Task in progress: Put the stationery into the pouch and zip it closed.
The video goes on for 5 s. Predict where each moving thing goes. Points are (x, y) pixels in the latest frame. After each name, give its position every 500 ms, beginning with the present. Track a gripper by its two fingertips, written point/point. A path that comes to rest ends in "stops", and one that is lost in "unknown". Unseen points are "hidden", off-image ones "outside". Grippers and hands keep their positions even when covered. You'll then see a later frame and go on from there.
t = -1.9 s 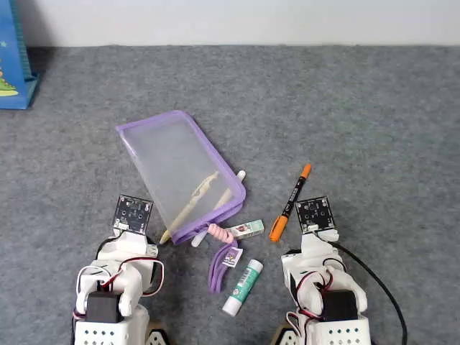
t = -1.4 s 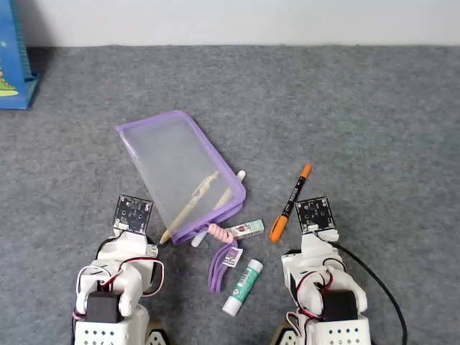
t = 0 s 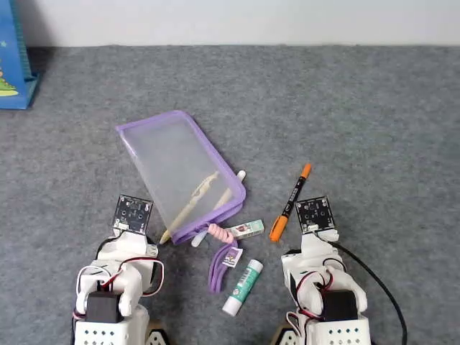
purple mesh zipper pouch: (181, 175) (181, 175) (181, 175) (181, 175) (181, 175) (181, 175) (181, 175) (186, 176) (187, 179) stops
left gripper: (139, 236)/(146, 237) (139, 236)/(146, 237) (139, 236)/(146, 237) (139, 236)/(146, 237) (139, 236)/(146, 237) (139, 236)/(146, 237) (139, 236)/(146, 237) (139, 236)/(146, 237) (132, 230)/(138, 231) (123, 223)/(129, 224) (128, 220)/(144, 223)
right gripper: (299, 251)/(306, 249) (295, 252)/(303, 250) (288, 251)/(295, 247) (267, 247)/(278, 237) (235, 248)/(251, 230) (214, 248)/(232, 229) (215, 238)/(225, 229) (212, 242)/(220, 233) (209, 246)/(217, 237) (207, 249)/(215, 239) (205, 244)/(213, 235)

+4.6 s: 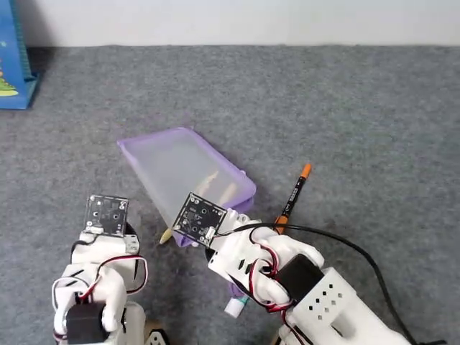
purple mesh zipper pouch: (186, 183) (186, 180) (186, 177) (184, 170) (185, 165) (183, 169) (182, 168) (182, 169) (189, 172) (205, 178) (210, 180)
left gripper: (121, 222)/(127, 223) (130, 219)/(148, 223) (140, 216)/(169, 223) (140, 210)/(179, 217) (145, 211)/(183, 219) (143, 209)/(180, 216) (142, 211)/(179, 219) (141, 210)/(178, 218) (141, 211)/(175, 218) (143, 209)/(157, 213) (143, 208)/(149, 209)
right gripper: (206, 249)/(214, 240) (204, 243)/(212, 234) (202, 237)/(210, 228) (201, 231)/(209, 223) (202, 233)/(210, 224) (202, 233)/(210, 224) (202, 242)/(210, 233) (208, 239)/(216, 231) (210, 244)/(218, 236) (212, 255)/(220, 247) (239, 248)/(247, 239)

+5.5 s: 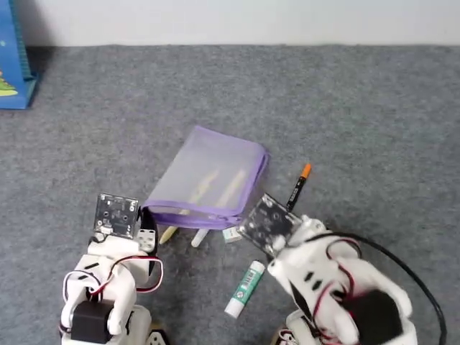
purple mesh zipper pouch: (210, 180) (239, 183) (235, 197) (224, 203) (171, 199) (160, 198) (149, 196) (142, 196) (142, 197) (141, 196) (146, 202)
orange and black marker: (290, 203) (290, 203) (290, 203) (290, 203) (290, 203) (290, 203) (290, 203) (290, 203) (290, 209) (280, 224) (250, 205)
green and white glue stick: (244, 289) (244, 289) (244, 289) (244, 289) (244, 289) (240, 287) (237, 285) stops
left gripper: (140, 207)/(147, 208) (144, 211)/(192, 226) (148, 211)/(194, 231) (146, 214)/(177, 229) (123, 220)/(131, 221) (114, 218)/(122, 218) (104, 215)/(112, 215) (98, 213)/(106, 213) (100, 216)/(108, 216) (96, 213)/(104, 213) (96, 205)/(104, 204)
right gripper: (269, 254)/(277, 247) (277, 249)/(285, 242) (272, 253)/(280, 244) (269, 254)/(281, 238) (270, 246)/(296, 219) (277, 223)/(304, 206) (285, 200)/(313, 193) (288, 188)/(315, 188) (290, 191)/(300, 192) (275, 202)/(285, 201) (238, 187)/(251, 181)

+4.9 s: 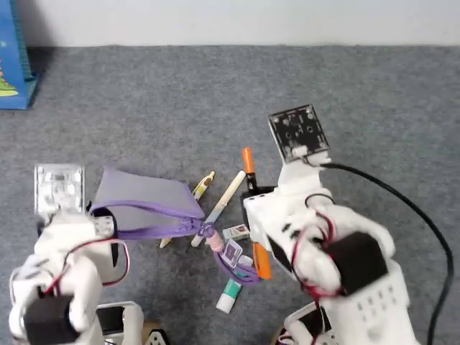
purple mesh zipper pouch: (146, 205) (149, 193) (149, 192) (151, 192) (151, 192) (148, 192) (144, 191) (138, 192) stops
orange and black marker: (256, 213) (225, 170) (168, 155) (159, 164) (147, 177) (132, 193) (124, 200) (119, 201) stops
cream pen with pale blue cap: (218, 208) (218, 208) (218, 208) (218, 208) (218, 208) (218, 208) (219, 207) (221, 205) (221, 205) (226, 211) (241, 201)
left gripper: (94, 208)/(103, 208) (102, 193)/(110, 191) (103, 192)/(111, 190) (107, 192)/(115, 191) (108, 192)/(116, 191) (104, 191)/(112, 190) (98, 192)/(106, 190) (91, 193)/(99, 191) (88, 193)/(96, 191) stops
right gripper: (244, 195)/(256, 189) (217, 156)/(230, 148) (161, 144)/(172, 135) (149, 152)/(159, 143) (157, 163)/(172, 151) (195, 176)/(222, 160) (212, 184)/(243, 170) (216, 189)/(247, 181) (224, 188)/(243, 186) (229, 182)/(240, 183) (238, 164)/(252, 162)

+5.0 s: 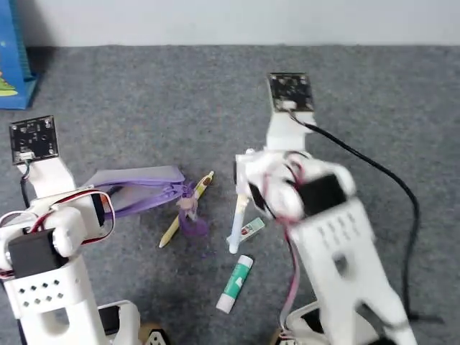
purple mesh zipper pouch: (135, 190) (135, 190) (135, 190) (135, 190) (134, 190) (128, 190) (125, 190) (126, 189) (127, 188) (135, 186) (141, 187)
orange and black marker: (116, 201) (116, 201) (116, 201) (116, 201) (116, 201) hidden hidden hidden (111, 196) (117, 193) (122, 193)
cream pen with pale blue cap: (241, 201) (209, 226) (177, 197) (136, 188) (121, 196) (114, 196) (111, 196) (112, 195) (113, 194) (119, 193) (124, 193)
yellow click pen: (187, 210) (187, 210) (187, 210) (187, 210) (187, 210) (187, 210) (187, 210) (198, 213) (211, 217) (234, 199) (234, 164)
left gripper: (87, 193)/(95, 190) (87, 192)/(95, 190) (87, 192)/(95, 190) (87, 192)/(95, 190) (86, 192)/(93, 190) (78, 194)/(86, 191) (75, 194)/(83, 191) (77, 194)/(85, 191) (78, 193)/(86, 191) (89, 192)/(97, 190) (94, 193)/(102, 190)
right gripper: (238, 164)/(252, 162) (206, 206)/(220, 196) (189, 197)/(203, 179) (148, 180)/(164, 162) (157, 189)/(184, 159) (197, 192)/(227, 176) (195, 190)/(225, 184) (199, 184)/(222, 181) (209, 177)/(223, 177) (231, 160)/(242, 160) (237, 127)/(249, 124)

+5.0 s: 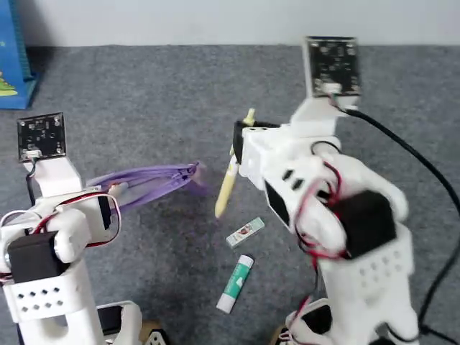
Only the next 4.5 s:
yellow click pen: (234, 164) (188, 160) (169, 173) (150, 185) (141, 189) stops
eraser in green and white sleeve: (245, 232) (245, 232) hidden hidden hidden (245, 232) (245, 232) (244, 237) (245, 243) (247, 248)
green and white glue stick: (235, 284) (235, 284) (235, 284) (235, 284) (235, 284) (235, 284) (235, 284) (235, 284) (238, 286) (244, 290)
right gripper: (237, 127)/(249, 124) (199, 127)/(216, 120) (179, 140)/(202, 127) (158, 153)/(187, 134) (191, 176)/(223, 160) (235, 204)/(267, 199) (239, 220)/(269, 222) (243, 224)/(262, 228) (245, 226)/(259, 230) (246, 229)/(259, 232)

